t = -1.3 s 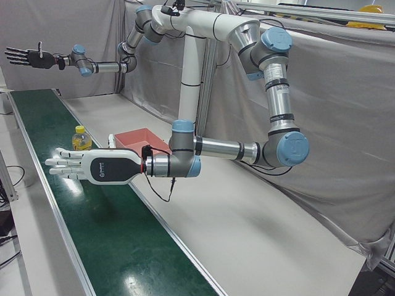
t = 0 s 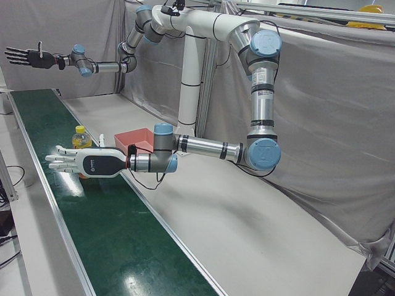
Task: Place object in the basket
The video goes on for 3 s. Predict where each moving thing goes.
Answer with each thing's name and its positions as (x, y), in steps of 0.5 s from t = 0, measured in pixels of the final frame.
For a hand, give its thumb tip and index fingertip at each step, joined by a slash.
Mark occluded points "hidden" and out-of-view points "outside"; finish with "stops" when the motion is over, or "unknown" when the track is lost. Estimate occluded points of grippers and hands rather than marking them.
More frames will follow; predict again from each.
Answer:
yellow-capped drink bottle: (83, 154) (85, 152) (86, 149) (95, 136) (108, 126) (121, 120) (134, 115)
right robot hand: (102, 134)/(56, 147) (98, 136)/(61, 145) (94, 137)/(65, 143) (100, 126)/(76, 130) (113, 116)/(91, 121) (126, 110)/(106, 116) (139, 104)/(121, 112)

